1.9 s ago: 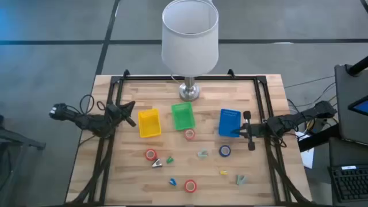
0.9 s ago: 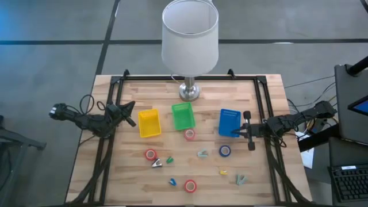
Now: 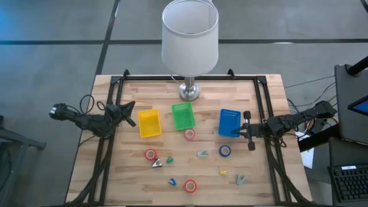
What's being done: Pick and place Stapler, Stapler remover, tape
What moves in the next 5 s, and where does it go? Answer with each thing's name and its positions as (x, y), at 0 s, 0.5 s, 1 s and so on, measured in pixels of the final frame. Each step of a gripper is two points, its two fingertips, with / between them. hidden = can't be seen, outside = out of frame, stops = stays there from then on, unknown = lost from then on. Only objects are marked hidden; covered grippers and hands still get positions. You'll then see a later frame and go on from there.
robot's left gripper: (134, 102)/(134, 102) (134, 102)/(134, 102) (134, 102)/(134, 102) (134, 102)/(134, 102) (134, 102)/(134, 102) (134, 102)/(134, 102) (144, 119)/(144, 119) (148, 124)/(148, 129) (165, 141)/(164, 147) (171, 150)/(172, 155) (171, 159)/(172, 164)
robot's right gripper: (231, 132)/(231, 132) (231, 132)/(231, 132) (231, 132)/(231, 132) (231, 132)/(231, 132) (231, 132)/(231, 132) (231, 132)/(231, 132) (234, 119)/(234, 119) (234, 120)/(235, 116) stops

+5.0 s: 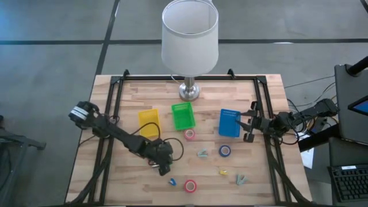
robot's left gripper: (171, 159)/(172, 164) (171, 158)/(172, 162) (171, 158)/(173, 161) (172, 158)/(172, 159) (175, 159)/(176, 159) (175, 157)/(176, 161) (171, 155)/(173, 163) (174, 156)/(174, 158) (155, 134)/(156, 136) (150, 126)/(151, 128) (149, 117)/(151, 120)

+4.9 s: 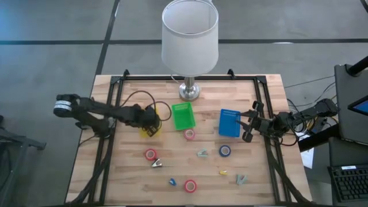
small blue stapler remover: (173, 182) (173, 182) (173, 182) (173, 182) (173, 182) hidden (173, 182) (176, 174) (166, 142) hidden hidden
robot's left gripper: (148, 118)/(150, 121) (149, 117)/(152, 121) (166, 116)/(167, 121) (175, 147)/(174, 153) (179, 169)/(178, 175) (176, 181)/(175, 187) (174, 180)/(172, 185) (175, 178)/(174, 180) (167, 140)/(168, 142) (149, 128)/(150, 130) (149, 124)/(150, 127)
robot's right gripper: (234, 120)/(236, 115) (234, 120)/(235, 115) (232, 120)/(233, 115) (221, 135)/(221, 130) (215, 140)/(214, 136) (211, 145)/(209, 140) stops

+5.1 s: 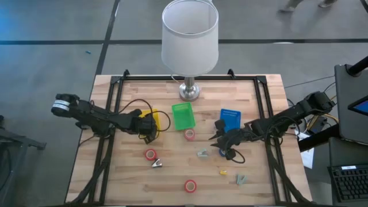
robot's left gripper: (149, 124)/(150, 126) (149, 123)/(151, 127) (161, 119)/(164, 124) (167, 118)/(169, 123) stops
robot's right gripper: (211, 145)/(209, 140) (211, 145)/(209, 140) (211, 146)/(209, 141) (218, 164)/(216, 160) (222, 172)/(221, 167) (225, 177)/(223, 172) (224, 175)/(223, 170) (222, 175)/(222, 170) (222, 175)/(221, 171) (222, 173)/(222, 173) (223, 175)/(223, 173)

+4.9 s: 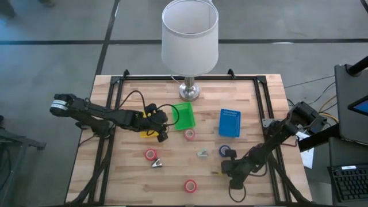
small yellow stapler remover: (221, 173) (221, 174) (220, 174) (216, 171) (209, 162) (204, 153) (198, 144) (192, 137) (186, 130) (172, 120) (160, 115)
robot's left gripper: (168, 118)/(170, 123) (168, 118)/(170, 123) (168, 118)/(170, 123) (168, 119)/(170, 124) (180, 133)/(180, 139) (187, 133)/(188, 140) (190, 135)/(190, 142) (190, 137)/(190, 140) (187, 135)/(187, 138) (169, 116)/(170, 119) (158, 115)/(160, 117)
robot's right gripper: (223, 174)/(223, 173) (222, 176)/(222, 171) (217, 178)/(217, 171) (217, 174)/(216, 173) (204, 157)/(204, 155) (191, 142)/(191, 139) (192, 140)/(192, 138) (191, 141)/(191, 138) (192, 142)/(192, 136) (203, 137)/(203, 130) (204, 138)/(204, 131)

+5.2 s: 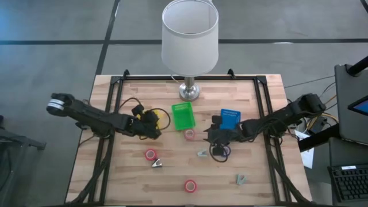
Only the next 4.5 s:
robot's left gripper: (157, 115)/(158, 118) (152, 121)/(154, 123) (152, 123)/(153, 125) (154, 121)/(156, 124) (155, 118)/(159, 123) (163, 114)/(166, 120) (176, 126)/(178, 132) stops
robot's right gripper: (204, 139)/(204, 132) (204, 139)/(204, 132) (204, 139)/(204, 132) (204, 139)/(204, 132) (204, 139)/(204, 132) (204, 141)/(203, 135) (207, 153)/(205, 147) (203, 154)/(201, 148) (204, 152)/(203, 147) (203, 150)/(203, 149)

